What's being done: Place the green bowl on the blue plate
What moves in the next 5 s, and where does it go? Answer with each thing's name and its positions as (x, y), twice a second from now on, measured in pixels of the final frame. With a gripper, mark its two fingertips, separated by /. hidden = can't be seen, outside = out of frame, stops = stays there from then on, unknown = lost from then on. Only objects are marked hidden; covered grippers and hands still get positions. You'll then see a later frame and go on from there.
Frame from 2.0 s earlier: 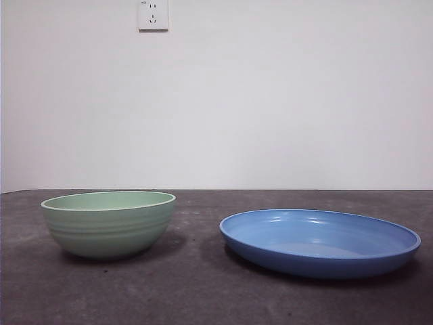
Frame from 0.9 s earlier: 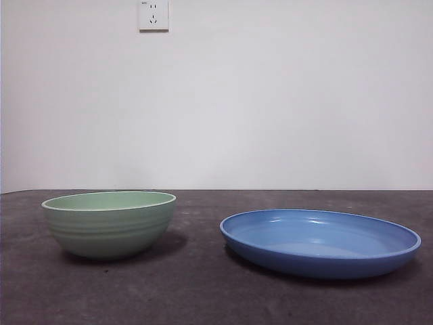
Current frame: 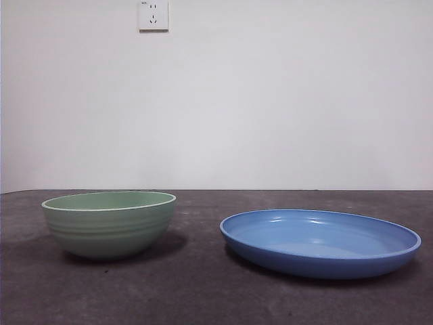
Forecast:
green bowl: (108, 224) (108, 224) (108, 224) (108, 224) (108, 224) (108, 224) (102, 222) (108, 207) (186, 145) (291, 171) (322, 216)
left gripper: outside outside (8, 65)/(72, 15) (10, 146)/(83, 108) (16, 205)/(92, 176) (21, 237)/(93, 211) (43, 225)/(56, 220) (50, 199)/(62, 197) (135, 139)/(143, 137) (234, 165)/(241, 163) (261, 206)/(270, 203)

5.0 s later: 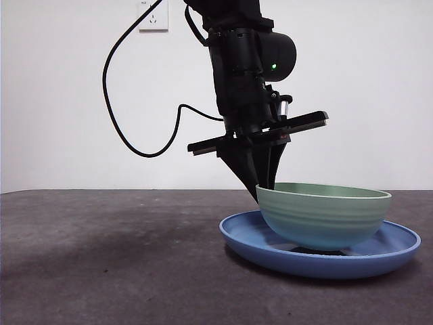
green bowl: (323, 215) (317, 221) (317, 221) (317, 221) (317, 221) (317, 221) (317, 221) (317, 221) (315, 221) (309, 220) (282, 206)
blue plate: (320, 244) (320, 244) (320, 244) (320, 244) (320, 244) (320, 244) (320, 244) (320, 244) (319, 244) (313, 242) (285, 227)
left gripper: (262, 207)/(269, 204) (240, 197)/(296, 188) (228, 81)/(296, 53) outside outside outside outside outside outside outside outside
right gripper: outside outside outside outside outside outside (408, 96)/(432, 125) (392, 181)/(432, 208) (373, 216)/(412, 236) (372, 232)/(387, 233) (348, 221)/(361, 219)

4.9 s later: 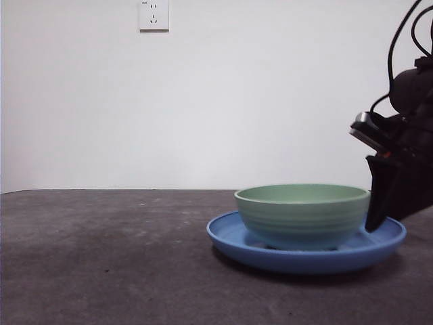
green bowl: (302, 217) (232, 178) (204, 210) (198, 220) stops
blue plate: (306, 239) (231, 197) (203, 232) (196, 244) stops
right gripper: (368, 231)/(382, 230) (298, 196)/(310, 193) (277, 226)/(289, 223) (277, 212)/(301, 220) (315, 88)/(371, 119) outside outside outside outside outside outside

